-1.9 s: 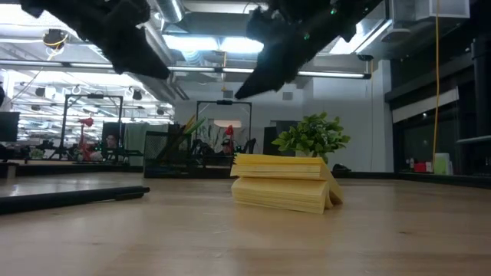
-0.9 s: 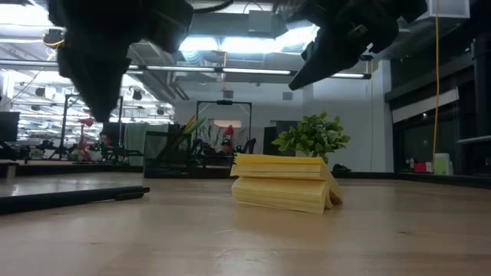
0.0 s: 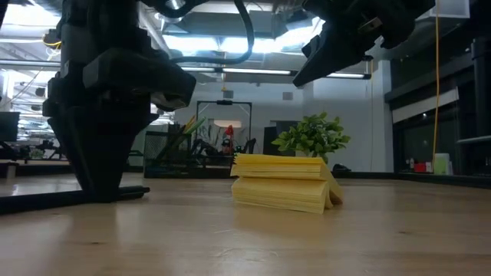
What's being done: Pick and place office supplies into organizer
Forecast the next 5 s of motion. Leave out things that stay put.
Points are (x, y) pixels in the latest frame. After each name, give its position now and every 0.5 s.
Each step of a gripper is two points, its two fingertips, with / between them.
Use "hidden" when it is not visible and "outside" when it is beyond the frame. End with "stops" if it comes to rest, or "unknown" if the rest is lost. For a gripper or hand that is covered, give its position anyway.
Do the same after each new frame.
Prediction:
black pen: (72, 199) (77, 197) (132, 107) (170, 47) (187, 32) (178, 39) (173, 59) (169, 79) (169, 98) (171, 117) (172, 134)
robot's left gripper: (90, 206)/(100, 212) (96, 207)/(96, 208) (155, 110)/(155, 111) (190, 39)/(191, 39) (206, 28)/(206, 28) (189, 26)/(189, 26) (175, 58)/(177, 58) (172, 71)/(174, 71) (175, 94)/(176, 95) (179, 105)/(181, 105) (179, 114)/(183, 114)
robot's right gripper: (297, 83)/(297, 83) (297, 83)/(297, 83) (300, 87)/(300, 87) (304, 90)/(303, 90) (303, 89)/(303, 90) (297, 84)/(297, 84) (279, 82)/(279, 82) (277, 87)/(277, 87) (273, 83)/(273, 83) stops

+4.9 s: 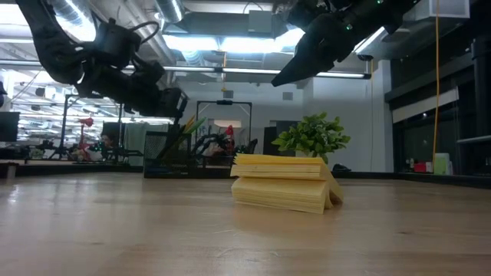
black pen: (173, 132) (170, 142) (170, 144) (170, 144) (170, 144) (170, 144) (170, 144) (170, 144) hidden hidden hidden
yellow sticky note pad: (285, 182) (285, 182) (285, 182) (285, 182) (285, 182) (285, 182) (285, 182) (285, 182) (285, 184) (282, 170) (268, 147)
robot's left gripper: (179, 115)/(182, 116) (180, 97)/(185, 97) (197, 59)/(198, 57) (213, 65)/(211, 66) (247, 85)/(244, 89) (277, 99)/(272, 111) (276, 141)/(267, 167) (276, 150)/(267, 174) (272, 160)/(263, 182) (263, 165)/(262, 167) (261, 129)/(261, 129)
robot's right gripper: (273, 84)/(273, 84) (275, 85)/(275, 86) (276, 84)/(276, 84) (295, 59)/(295, 59) (304, 65)/(304, 65) (310, 61)/(310, 61) (326, 54)/(326, 54) stops

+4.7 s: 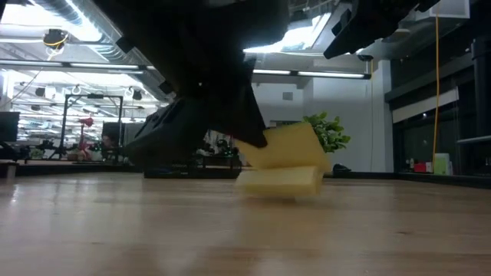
yellow sticky note pad: (281, 160) (260, 138) (240, 120) (227, 116) (223, 136) (215, 153) (218, 159) (218, 162) stops
robot's left gripper: (263, 142)/(263, 143) (254, 119)/(253, 119) (228, 95)/(228, 96) (218, 104)/(218, 104) (219, 123)/(219, 123) (209, 142)/(209, 143) (212, 146)/(214, 149) (212, 143)/(214, 148) (217, 116)/(219, 122) (209, 79)/(209, 79) (188, 72)/(188, 72)
robot's right gripper: (329, 54)/(328, 55) (329, 54)/(328, 55) (330, 57)/(330, 57) (332, 63)/(331, 63) (334, 71)/(333, 72) (334, 72)/(333, 73) (334, 72)/(333, 72) (334, 72)/(333, 72) (334, 72)/(333, 72) (343, 51)/(342, 52) (360, 58)/(359, 58)

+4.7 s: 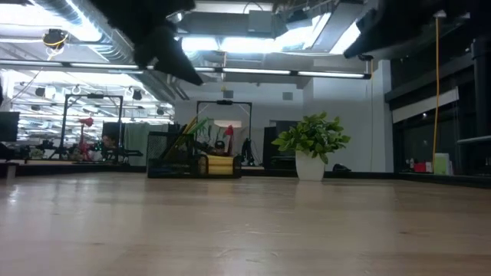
robot's left gripper: (202, 83)/(202, 83) (177, 62)/(177, 62) (150, 59)/(150, 59) (140, 64)/(140, 64) (138, 78)/(138, 78) stops
robot's right gripper: (347, 53)/(346, 53) (364, 29)/(363, 29) outside (400, 18)/(399, 19) (425, 13)/(424, 14) (410, 33)/(409, 34) (420, 43)/(419, 44) (425, 52)/(423, 53) (423, 35)/(421, 36) (401, 51)/(400, 52) (401, 54)/(400, 55)

